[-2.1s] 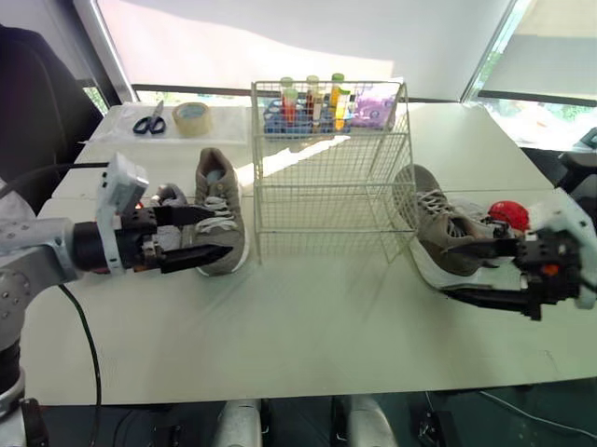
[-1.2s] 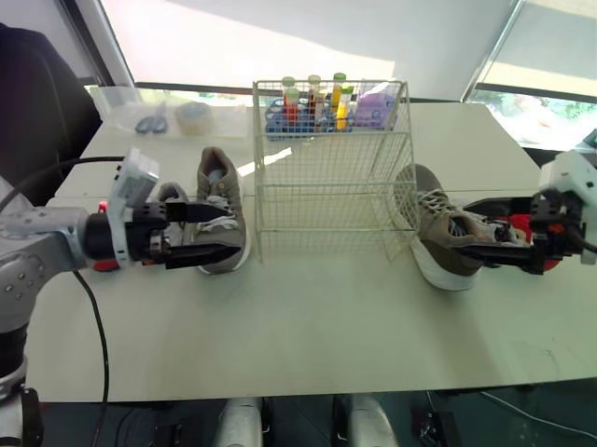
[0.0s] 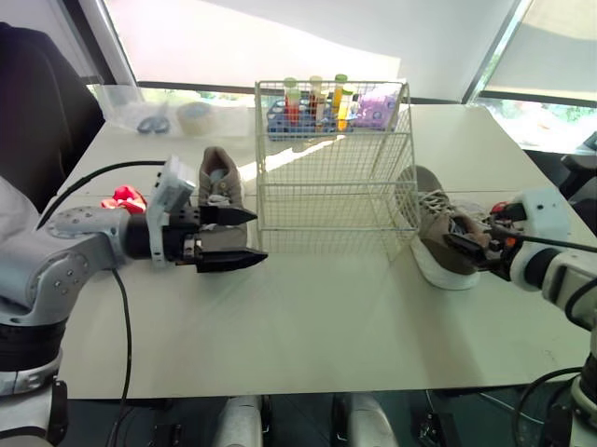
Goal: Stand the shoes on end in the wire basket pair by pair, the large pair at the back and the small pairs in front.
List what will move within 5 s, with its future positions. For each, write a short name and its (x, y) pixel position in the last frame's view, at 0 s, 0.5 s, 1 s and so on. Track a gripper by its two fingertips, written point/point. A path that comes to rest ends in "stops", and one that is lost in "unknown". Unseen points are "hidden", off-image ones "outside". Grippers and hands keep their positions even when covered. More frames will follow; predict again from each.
large grey sneaker: (437, 226) (438, 227) (453, 197) (443, 139) (361, 110) (326, 121) (320, 93) (322, 57) (334, 39) (326, 41) (321, 48)
left gripper: (257, 216)/(269, 255) (260, 217)/(271, 255) (260, 206)/(272, 243) (256, 164)/(268, 192) (242, 96)/(251, 103) (243, 95)/(252, 98) (234, 86)/(242, 84) (227, 71)/(233, 65) (243, 61)/(249, 53) (242, 72)/(247, 64) (243, 84)/(249, 77)
right gripper: (443, 237)/(476, 222) (446, 242)/(474, 230) (475, 217)/(485, 209) (485, 159)/(490, 150) (435, 123)/(440, 110) (401, 124)/(407, 111) (424, 120)/(443, 101) (439, 104)/(468, 84) (365, 53)/(382, 58) (362, 35)/(384, 40) (359, 21)/(386, 27)

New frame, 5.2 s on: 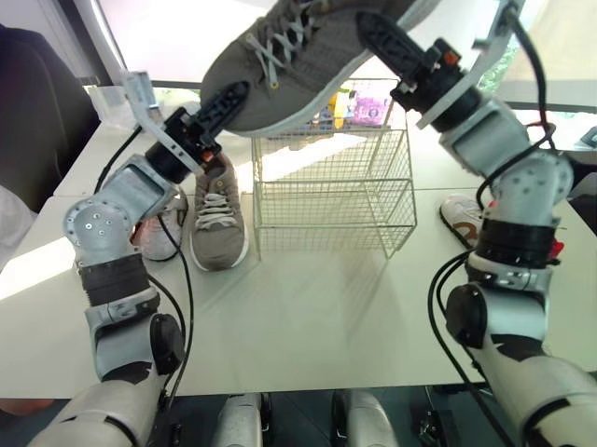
large grey sneaker: (319, 50) (355, 44) (379, 45) (379, 56) (362, 72) (331, 99) (336, 103) (351, 102) (359, 101) stops
left gripper: (243, 89)/(249, 83) (230, 104)/(242, 101) (225, 113)/(241, 112) (230, 113)/(247, 112) (228, 111)/(247, 112) (218, 109)/(241, 112) (243, 102)/(271, 107) (275, 95)/(311, 101) (277, 75)/(317, 90) (210, 76)/(248, 93) (161, 139)/(195, 140)
right gripper: (358, 16)/(387, 22) (391, 6)/(413, 8) (406, 15)/(429, 3) (390, 60)/(420, 23) (377, 88)/(406, 43) (381, 77)/(405, 34) (377, 76)/(409, 34) (372, 77)/(414, 35) (381, 72)/(431, 30) (390, 70)/(439, 24) (376, 80)/(418, 28)

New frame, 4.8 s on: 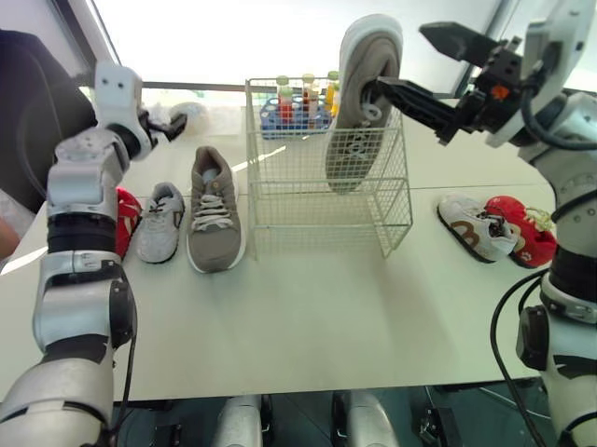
large grey sneaker: (212, 213) (212, 213) (205, 181) (206, 74) (209, 50) (207, 106) (205, 161) (205, 209) (207, 251) (207, 259) (208, 257)
left gripper: (149, 116)/(186, 115) (179, 173)/(208, 176) (188, 136)/(201, 133) (183, 43)/(195, 42) (186, 28)/(198, 28) (192, 75)/(203, 75) (198, 121)/(209, 121) (205, 162)/(215, 164) (213, 200)/(222, 203) (218, 210)/(227, 215) (215, 218)/(223, 224)
right gripper: (376, 81)/(419, 29) (375, 79)/(417, 27) (372, 80)/(415, 29) (370, 76)/(414, 23) (369, 75)/(413, 21) (367, 78)/(413, 25) (366, 82)/(412, 29) (363, 86)/(409, 34) (357, 90)/(402, 39) (355, 92)/(398, 42) (353, 94)/(396, 43)

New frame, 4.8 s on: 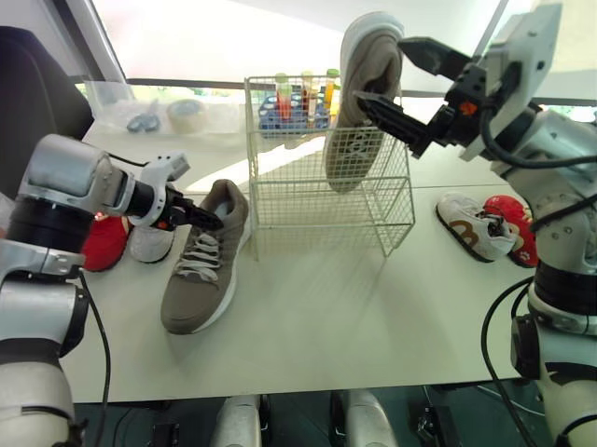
large grey sneaker: (206, 259) (210, 253) (206, 130) (226, 52) (282, 44) (291, 67) (288, 98) stops
small white shoe: (475, 226) (482, 229) (482, 229) (482, 229) (482, 229) (482, 229) (482, 229) (482, 229) (482, 229) (482, 227) (482, 217)
left gripper: (215, 219)/(224, 225) (214, 217)/(222, 222) (186, 81)/(196, 87) (191, 0)/(202, 4) (243, 0)/(254, 1) (251, 40)/(278, 49) (248, 89)/(295, 110) (241, 89)/(282, 119) (270, 162)/(287, 195) (275, 175)/(293, 210) (273, 169)/(294, 203)
right gripper: (354, 94)/(396, 43) (353, 95)/(396, 43) (353, 94)/(397, 43) (355, 93)/(399, 42) (358, 89)/(405, 36) (360, 88)/(407, 36) (362, 88)/(409, 36) (412, 131)/(456, 92) (481, 221)/(507, 211) (486, 240)/(501, 228) (491, 232)/(504, 220)

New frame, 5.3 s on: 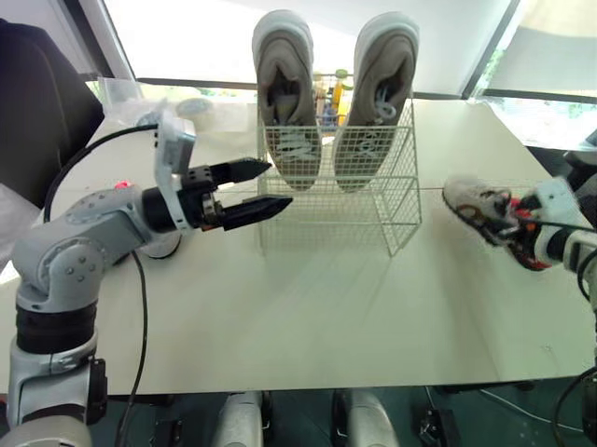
small white shoe: (482, 210) (412, 178) (341, 145) (321, 115) (335, 88) (343, 69) (359, 73) (378, 112) (380, 147) (374, 165) (373, 169)
left gripper: (272, 165)/(294, 198) (274, 153)/(290, 174) (276, 142)/(286, 150) (282, 125)/(289, 126) (289, 105)/(297, 101) (296, 93)/(304, 87) (287, 113)/(296, 116) (268, 139)/(279, 153) (242, 145)/(259, 162) (213, 141)/(238, 157) (166, 170)/(192, 175)
right gripper: (494, 226)/(506, 216) (435, 200)/(447, 181) (375, 174)/(389, 146) (355, 139)/(372, 117) (361, 97)/(382, 93) (364, 70)/(385, 75) (375, 71)/(386, 63) (389, 109)/(395, 93) (402, 140)/(410, 111) (416, 151)/(429, 99) (385, 162)/(399, 93)

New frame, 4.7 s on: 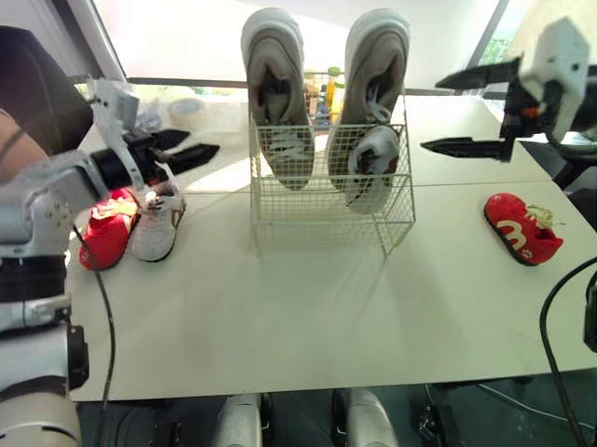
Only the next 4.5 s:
small white shoe: (158, 222) (158, 222) (158, 222) (158, 220) (196, 118) (242, 58) (290, 88) (290, 130) (288, 156) (291, 160)
left gripper: (190, 133)/(220, 147) (159, 183)/(183, 185) (162, 191)/(181, 195) (163, 199)/(175, 201) (180, 83)/(190, 83) (217, 8)/(229, 12) (273, 68)/(287, 70) (278, 116)/(291, 118) (262, 134)/(304, 143) (233, 122)/(285, 134)
right gripper: (420, 144)/(435, 85) (374, 168)/(388, 97) (371, 174)/(385, 105) (369, 173)/(385, 107) (366, 167)/(384, 98) (365, 164)/(383, 95) (364, 167)/(381, 98) (362, 165)/(380, 96) (361, 166)/(378, 96) (357, 168)/(374, 100)

